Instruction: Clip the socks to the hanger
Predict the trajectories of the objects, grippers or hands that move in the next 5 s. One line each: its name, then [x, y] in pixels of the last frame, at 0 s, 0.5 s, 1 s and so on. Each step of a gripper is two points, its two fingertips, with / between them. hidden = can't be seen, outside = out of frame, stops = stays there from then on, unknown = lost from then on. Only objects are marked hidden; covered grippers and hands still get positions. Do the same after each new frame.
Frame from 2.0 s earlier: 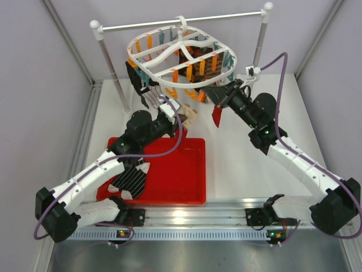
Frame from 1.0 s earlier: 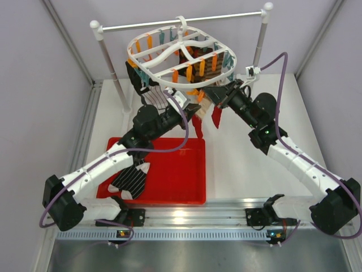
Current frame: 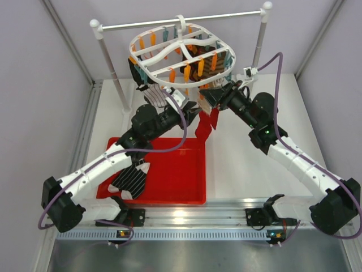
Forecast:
red sock with beige cuff: [204, 119] [196, 115] [193, 113] [189, 117] [192, 114] [191, 117] [191, 114] [197, 112] [208, 110] [210, 111] [214, 111]
robot's left gripper: [196, 103]/[201, 108] [173, 114]/[181, 121] [153, 116]/[164, 124] [160, 109]/[171, 117] [159, 102]/[170, 109] [168, 95]/[180, 102] [179, 94]/[188, 102] [190, 91]/[195, 96] [195, 94]/[197, 96] stops
robot's right gripper: [201, 89]/[207, 89] [205, 93]/[213, 91] [204, 110]/[216, 100] [173, 120]/[181, 110] [178, 102]/[189, 97] [191, 97]/[201, 93] [195, 95]/[204, 91] [194, 96]/[202, 91] [195, 94]/[203, 90] [198, 88]/[199, 88] [198, 87]/[198, 87]

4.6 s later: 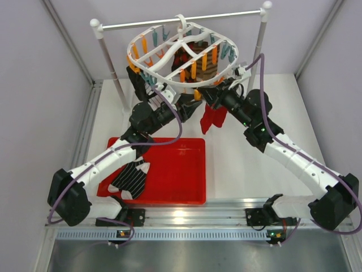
red sock with beige cuff: [210, 112] [215, 111] [215, 106] [221, 105] [217, 105] [214, 109] [217, 106] [214, 110] [216, 108] stops
robot's left gripper: [197, 95]/[202, 100] [197, 95]/[199, 97] [198, 95]/[199, 97] [199, 96]/[201, 98] [199, 97]/[201, 99] [195, 98]/[203, 107] [180, 103]/[190, 113] [191, 96]/[199, 105] [197, 92]/[200, 95] [198, 92]/[201, 95] [189, 102]/[199, 112]
robot's right gripper: [198, 88]/[199, 87] [197, 87]/[198, 86] [204, 88]/[213, 83] [196, 97]/[205, 90] [195, 92]/[200, 90] [196, 91]/[199, 90] [196, 90]/[199, 89] [195, 91]/[197, 90] [195, 90]/[197, 89] [194, 88]/[197, 87] [197, 86]/[198, 86]

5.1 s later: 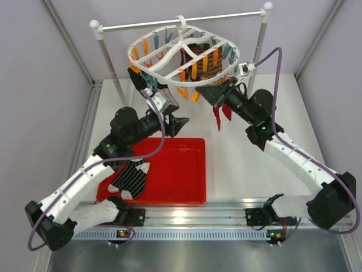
black sock with white stripes: [127, 175] [127, 175] [128, 172] [129, 166] [140, 148] [155, 130] [185, 130] [193, 120] [196, 117] [196, 115] [198, 112]
robot's left gripper: [178, 107]/[189, 118] [138, 141]/[146, 148] [125, 157]/[132, 162] [131, 165]/[132, 165] [133, 148]/[133, 148] [147, 126]/[147, 126] [177, 124]/[177, 124] [185, 115]/[185, 115] [187, 112]/[187, 112] [188, 109]/[188, 109] [189, 103]/[190, 107]
robot's right gripper: [197, 87]/[198, 87] [198, 89]/[199, 88] [199, 90]/[200, 89] [199, 90]/[200, 90] [199, 91]/[199, 91] [198, 92]/[199, 91] [197, 93]/[198, 93] [197, 93]/[197, 93] [197, 93]/[197, 93] [197, 93]/[197, 93] [194, 97]/[198, 94]

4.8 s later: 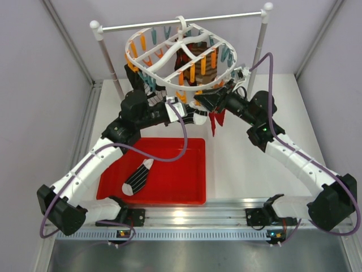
red sock with beige cuff: [214, 110] [212, 108] [208, 106] [206, 109] [213, 104] [217, 109] [225, 106] [225, 108] [230, 101] [228, 108] [226, 103]
black sock with white stripes: [196, 114] [200, 110] [197, 111] [195, 110] [201, 112] [203, 108] [213, 107] stops
robot's left gripper: [189, 106]/[189, 106] [181, 101]/[186, 111] [169, 102]/[184, 114] [168, 87]/[182, 95] [181, 92]/[183, 95] [189, 90]/[191, 93] [193, 92]/[195, 95] [195, 93]/[197, 96] [196, 95]/[198, 98] [198, 96]/[200, 98] [199, 96]/[201, 99]
robot's right gripper: [195, 95]/[198, 93] [195, 97]/[200, 93] [201, 95]/[207, 91] [206, 93]/[212, 90] [208, 88]/[214, 86] [212, 89]/[219, 85] [220, 96]/[232, 90] [224, 100]/[232, 95] [204, 97]/[209, 94] [199, 94]/[204, 92] [199, 93]/[203, 91]

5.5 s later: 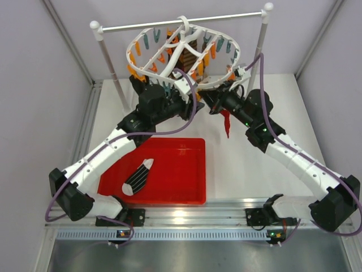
red sock with beige cuff: [228, 109] [225, 107] [225, 108] [226, 109] [225, 106] [225, 101] [226, 101] [225, 106] stops
robot's left gripper: [198, 98]/[204, 104] [192, 104]/[200, 112] [195, 100]/[199, 103] [196, 100]/[198, 103] [196, 101]/[198, 103] [198, 101]/[200, 103] [198, 101]/[201, 103] [198, 101]/[203, 107] [179, 110]/[187, 119] [146, 150]/[151, 157] [144, 158]/[149, 165]

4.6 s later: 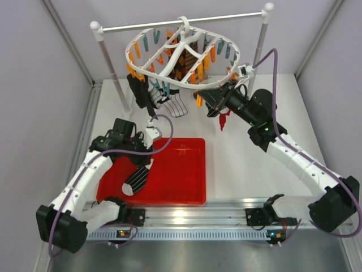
black sock with white stripes: [137, 178] [137, 178] [148, 168] [166, 156] [165, 166] [165, 170] [164, 169] [164, 168] [165, 169] [182, 155] [196, 137]
robot's left gripper: [145, 155]/[150, 163] [144, 159]/[149, 165] [159, 155]/[159, 155] [171, 143]/[171, 143] [169, 156]/[169, 156] [172, 165]/[172, 165] [167, 147]/[169, 155] [174, 150]/[176, 160] [176, 160]/[176, 161] [189, 139]/[189, 139] [197, 124]/[197, 124]

